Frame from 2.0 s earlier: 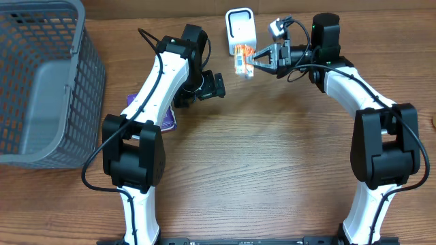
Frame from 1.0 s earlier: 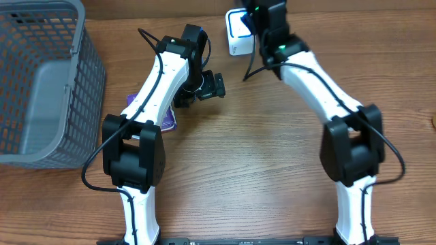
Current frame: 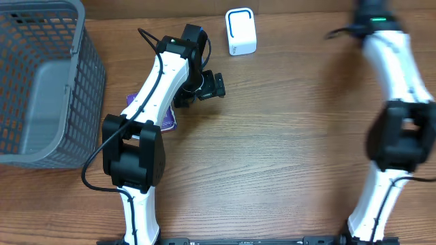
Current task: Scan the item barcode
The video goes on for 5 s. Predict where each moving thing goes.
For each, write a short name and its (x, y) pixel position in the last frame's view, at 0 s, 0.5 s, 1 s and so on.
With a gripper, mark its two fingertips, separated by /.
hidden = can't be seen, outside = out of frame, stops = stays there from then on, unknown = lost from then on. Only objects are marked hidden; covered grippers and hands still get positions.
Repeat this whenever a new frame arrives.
purple and red soft pack: (151, 114) (151, 114) (151, 114) (151, 114) (151, 114) (151, 114) (151, 114) (151, 114) (159, 112) (186, 114) (210, 119)
robot's left gripper: (190, 105)/(220, 96) (190, 105)/(220, 96) (190, 105)/(220, 96) (190, 105)/(220, 96) (195, 108)/(224, 99) (196, 114)/(227, 106) (142, 103)/(175, 88) (142, 103)/(169, 92) (148, 119)/(170, 110) (195, 121)/(216, 119) (174, 93)/(206, 84)
robot's right gripper: (377, 25)/(377, 25) outside outside outside (401, 54)/(410, 85) (332, 65)/(352, 87) (287, 60)/(311, 71) (273, 60)/(298, 68) (276, 62)/(302, 69) (277, 62)/(303, 69) (276, 76)/(301, 85)

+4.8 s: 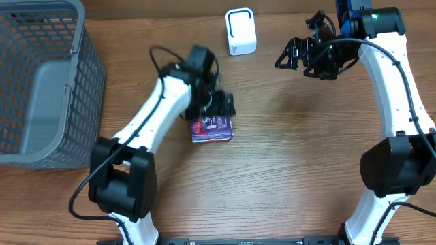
purple and red soft pack: (210, 119) (210, 119) (210, 119) (210, 119) (210, 119) (210, 119) (211, 119) (214, 114) (230, 113) (254, 117) (261, 119)
robot's left gripper: (203, 112)/(230, 110) (146, 96)/(177, 83) (144, 109)/(173, 95) (141, 115)/(166, 100) (137, 117)/(161, 103) (135, 120)/(159, 104) (134, 120)/(159, 104) (134, 121)/(159, 104) (134, 121)/(160, 104) (134, 121)/(160, 104) (148, 116)/(173, 97)
robot's right gripper: (277, 67)/(303, 75) (256, 92)/(279, 98) (226, 112)/(254, 108) (201, 111)/(225, 108) (182, 123)/(204, 114) (186, 124)/(205, 116) (195, 125)/(208, 119) (207, 122)/(207, 122) (232, 102)/(232, 102) (289, 118)/(291, 119) (280, 95)/(302, 103)

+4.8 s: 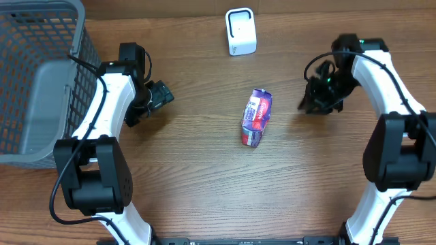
purple and red soft pack: (257, 118) (267, 121) (277, 124) (287, 127) (287, 127) (287, 127) (285, 129) (279, 132) (269, 105) (262, 73) (254, 27)
robot's left gripper: (140, 120)/(166, 102) (153, 116)/(177, 98) (152, 118)/(177, 99) stops
robot's right gripper: (298, 108)/(306, 112) (244, 103)/(277, 106) (246, 111)/(278, 114) (295, 110)/(329, 114) (308, 104)/(337, 117) (298, 120)/(314, 133) (293, 127)/(310, 137) (294, 133)/(294, 133) (281, 108)/(281, 108) (274, 76)/(274, 76) outside

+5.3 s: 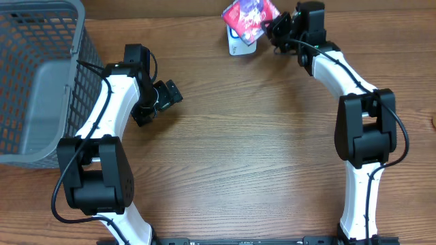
purple and red soft pack: (250, 18) (253, 22) (403, 18) hidden hidden hidden hidden hidden hidden hidden hidden
robot's right gripper: (263, 25)/(263, 25) (269, 28)/(269, 28) (429, 29)/(429, 29) outside outside outside (380, 136)/(406, 170) (378, 137)/(408, 168) (342, 141)/(379, 143) (327, 135)/(360, 130) (324, 136)/(356, 129)

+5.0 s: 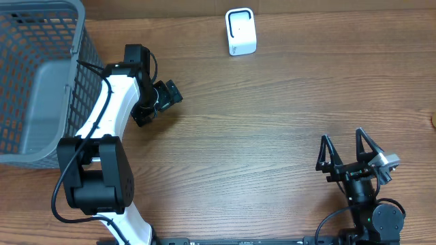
robot's left gripper: (152, 119)/(177, 102) (152, 119)/(177, 101) (152, 119)/(177, 101) (151, 124)/(177, 106) (149, 92)/(181, 80) (140, 137)/(175, 136) (131, 134)/(168, 137) (126, 141)/(162, 140) stops

